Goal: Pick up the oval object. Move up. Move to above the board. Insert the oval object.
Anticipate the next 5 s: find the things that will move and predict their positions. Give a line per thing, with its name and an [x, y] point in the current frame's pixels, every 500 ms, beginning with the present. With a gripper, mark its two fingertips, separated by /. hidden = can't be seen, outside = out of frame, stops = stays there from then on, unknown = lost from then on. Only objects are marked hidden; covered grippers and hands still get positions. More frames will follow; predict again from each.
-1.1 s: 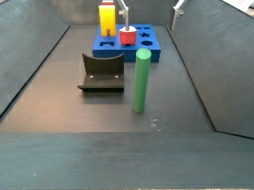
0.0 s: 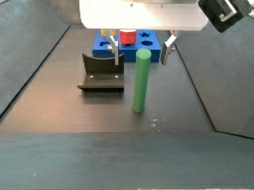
green oval peg: [141, 80] [141, 80] [140, 80] [138, 70] [135, 53] [132, 37] [132, 24] [136, 12] [139, 6] [141, 2] [141, 0]
robot gripper: [117, 65]/[163, 65] [124, 64]/[158, 64] [130, 64]/[153, 63] outside outside outside outside outside outside outside outside

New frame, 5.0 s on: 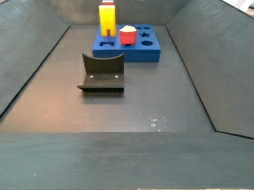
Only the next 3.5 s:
green oval peg: [141, 0] hidden hidden [131, 3] [131, 5] [131, 7] [128, 9] [124, 10]

